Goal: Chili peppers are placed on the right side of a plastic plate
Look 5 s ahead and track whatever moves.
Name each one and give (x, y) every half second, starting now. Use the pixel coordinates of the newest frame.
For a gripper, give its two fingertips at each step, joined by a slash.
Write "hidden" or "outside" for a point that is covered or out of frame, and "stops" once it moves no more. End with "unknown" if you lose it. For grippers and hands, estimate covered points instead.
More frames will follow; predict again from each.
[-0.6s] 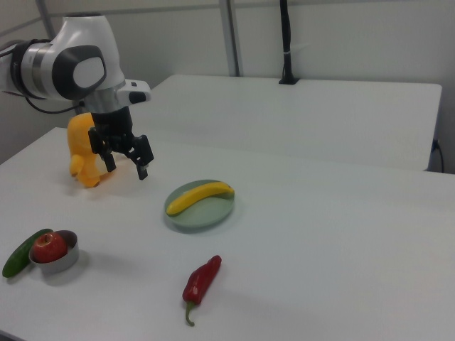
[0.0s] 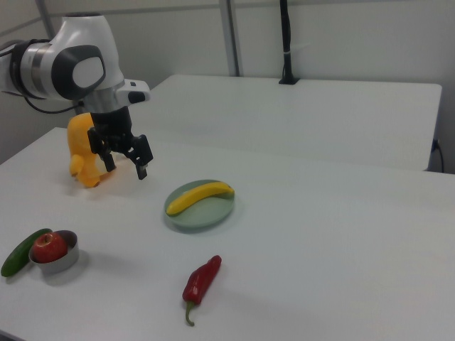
red chili pepper: (201, 284) (201, 284) (201, 284) (201, 284) (201, 284) (201, 284) (201, 284) (201, 284) (208, 271) (223, 248) (237, 225)
gripper: (142, 177)/(113, 170) (142, 177)/(114, 170) (156, 181)/(128, 174) (180, 202)/(151, 195) (191, 226)/(160, 219) (204, 255)/(173, 248) (213, 268)/(183, 263) (215, 280)/(192, 277) (211, 277)/(200, 276) (232, 242)/(221, 241) (249, 218)/(238, 217)

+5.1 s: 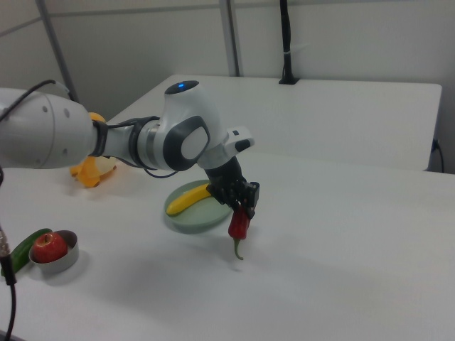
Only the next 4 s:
red chili pepper: (240, 220) (239, 216) (238, 212) (239, 209) (247, 215) (255, 220) stops
gripper: (252, 216)/(241, 215) (248, 209)/(238, 208) (246, 204)/(236, 203) (248, 204)/(236, 202) (254, 198)/(228, 194) (251, 190)/(224, 186) (229, 169)/(201, 163) (196, 168)/(168, 160) (167, 168)/(140, 160)

